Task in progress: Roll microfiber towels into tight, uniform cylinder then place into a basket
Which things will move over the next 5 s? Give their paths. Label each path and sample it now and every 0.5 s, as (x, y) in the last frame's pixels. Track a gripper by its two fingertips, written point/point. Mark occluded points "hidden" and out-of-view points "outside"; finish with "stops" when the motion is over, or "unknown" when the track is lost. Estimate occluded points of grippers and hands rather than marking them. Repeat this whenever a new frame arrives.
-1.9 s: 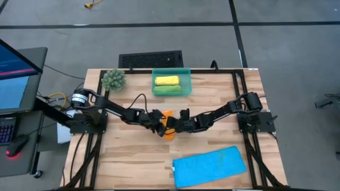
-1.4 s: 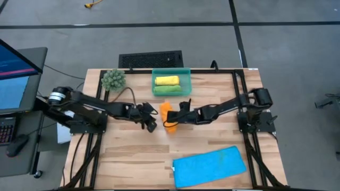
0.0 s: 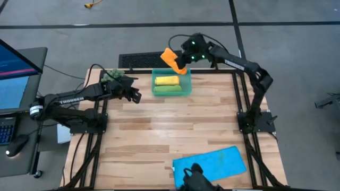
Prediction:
orange rolled towel: (174, 62) (170, 67) (168, 76) (167, 81) stops
robot's right gripper: (175, 61)/(175, 61) (169, 65)/(169, 65) (168, 76)/(168, 76) (169, 79)/(169, 79) (168, 82)/(168, 81) (166, 84)/(166, 82) (167, 83)/(167, 77) (157, 70)/(159, 66) (156, 78)/(158, 77) (159, 81)/(161, 79) (157, 77)/(158, 75)

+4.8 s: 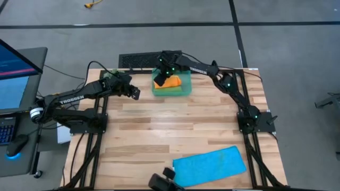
blue microfiber towel: (209, 167) (209, 167) (209, 167) (209, 167) (209, 167) (209, 167) (209, 167) (209, 167) (209, 167) (209, 167) (198, 159)
robot's left gripper: (138, 88)/(138, 88) (138, 88)/(138, 88) (138, 89)/(138, 89) (139, 93)/(139, 93) (140, 103)/(140, 103) (140, 107)/(140, 107) (140, 103)/(140, 103) (139, 99)/(139, 99) stops
robot's right gripper: (158, 80)/(160, 78) (162, 74)/(164, 72) (170, 81)/(172, 78) (168, 103)/(170, 99) (171, 114)/(173, 109) (181, 115)/(183, 111) (203, 121)/(205, 118) (213, 149)/(216, 146) (222, 159)/(225, 157) (224, 155)/(227, 154) (211, 138)/(214, 138)

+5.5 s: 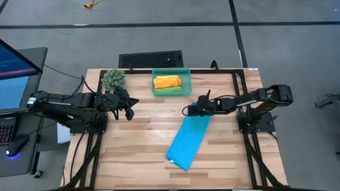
blue microfiber towel: (189, 136) (189, 136) (189, 136) (189, 136) (189, 136) (184, 135) (179, 135) (176, 135) (172, 136) stops
robot's left gripper: (139, 100)/(139, 100) (155, 105)/(155, 105) (176, 115)/(176, 115) (188, 127)/(188, 127) (187, 131)/(187, 131) (183, 133)/(183, 133) (169, 132)/(169, 132) (166, 133)/(166, 133) (163, 148)/(163, 148) (160, 155)/(160, 155) (164, 149)/(165, 154)
robot's right gripper: (191, 111)/(193, 111) (190, 112)/(192, 112) (193, 118)/(194, 118) (194, 120)/(195, 119) (195, 121)/(195, 120) (195, 121)/(196, 121) (196, 122)/(196, 121) (196, 125)/(197, 124) (197, 135)/(197, 134) (201, 142)/(201, 141) (209, 140)/(209, 138)

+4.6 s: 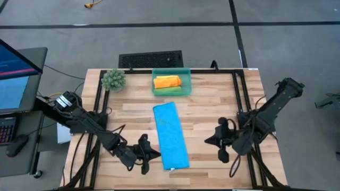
robot's left gripper: (161, 154)/(161, 155) (165, 149)/(165, 154) (163, 149)/(164, 153) (163, 151)/(163, 155) (162, 151)/(163, 155) (160, 149)/(161, 154) (159, 153)/(159, 158) (160, 165)/(160, 170) (166, 170)/(165, 175) (168, 170)/(167, 175) (169, 168)/(167, 173)
robot's right gripper: (204, 142)/(204, 141) (209, 140)/(209, 138) (206, 153)/(203, 145) (194, 164)/(190, 157) (190, 168)/(186, 162) (187, 163)/(186, 160) (183, 165)/(183, 165) (182, 165)/(182, 165) (182, 165)/(182, 165) (181, 164)/(181, 164) (178, 165)/(179, 165)

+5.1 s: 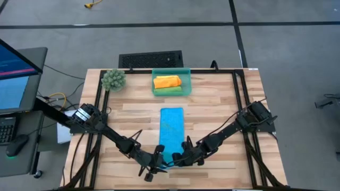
robot's left gripper: (169, 168)/(167, 173) (171, 165)/(169, 170) (170, 161)/(170, 165) stops
robot's right gripper: (178, 165)/(179, 165) (178, 164)/(178, 164) (180, 164)/(181, 164) (178, 162)/(180, 161) (179, 164)/(182, 162) (182, 168)/(182, 162) (179, 169)/(178, 164) (178, 166)/(177, 162) (180, 167)/(180, 163) (180, 161)/(181, 157) (188, 162)/(187, 158)

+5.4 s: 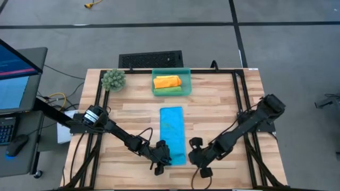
blue microfiber towel: (173, 136) (172, 136) (172, 137) (172, 137) (172, 137) (174, 139) (176, 143) stops
robot's left gripper: (171, 161)/(170, 165) (170, 162)/(169, 167) (169, 162)/(169, 167) (170, 161)/(170, 166) (169, 162)/(169, 166) (166, 158)/(166, 163) (162, 164)/(162, 169) (161, 171)/(160, 176) (160, 170)/(158, 175) (161, 170)/(159, 174) (162, 165)/(161, 170)
robot's right gripper: (193, 163)/(191, 159) (188, 168)/(183, 160) (193, 166)/(190, 158) (186, 168)/(183, 161) (183, 163)/(181, 157) (183, 163)/(183, 162) (180, 169)/(180, 169) (178, 171)/(178, 171) stops

